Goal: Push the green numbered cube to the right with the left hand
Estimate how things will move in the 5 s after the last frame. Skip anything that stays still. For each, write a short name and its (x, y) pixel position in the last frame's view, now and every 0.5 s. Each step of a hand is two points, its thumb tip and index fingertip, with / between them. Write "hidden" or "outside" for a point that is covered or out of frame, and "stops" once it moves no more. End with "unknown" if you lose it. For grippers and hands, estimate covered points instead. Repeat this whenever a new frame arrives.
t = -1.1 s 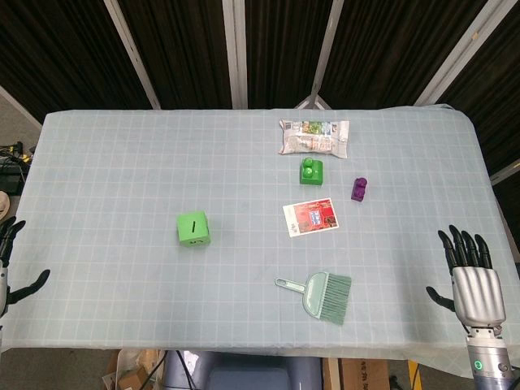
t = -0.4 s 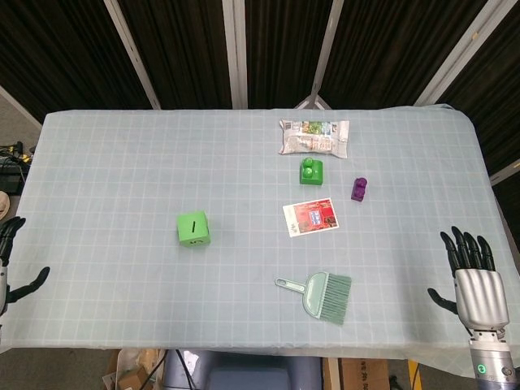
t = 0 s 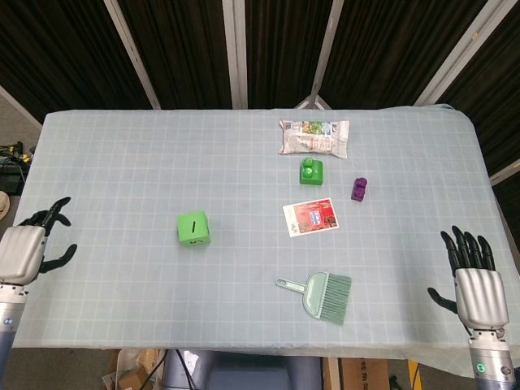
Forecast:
green numbered cube: (193, 229) (193, 229) (193, 229) (195, 229) (201, 229) (206, 229) stops
left robot hand: (75, 246)/(69, 198) (105, 241)/(118, 212) (148, 254)/(162, 231) (163, 258)/(177, 235) (174, 261)/(189, 238) (187, 264)/(204, 243) (204, 266)/(221, 245) (208, 265)/(225, 244) (202, 265)/(220, 245) (182, 261)/(200, 240) (155, 255)/(172, 230)

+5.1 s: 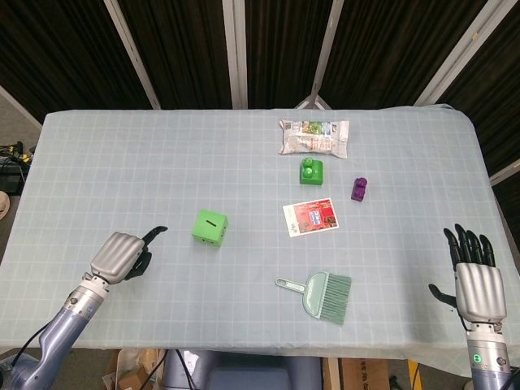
green numbered cube: (210, 228) (210, 228) (210, 228) (211, 229) (220, 231) (226, 234) (231, 234) stops
left robot hand: (149, 253)/(167, 228) (157, 248)/(171, 219) (168, 252)/(183, 225) (180, 257)/(195, 230) (190, 265)/(207, 239) (199, 273)/(219, 247) (209, 273)/(230, 247) (217, 272)/(238, 247) (220, 276)/(240, 253) (196, 274)/(211, 248) (124, 273)/(126, 232)

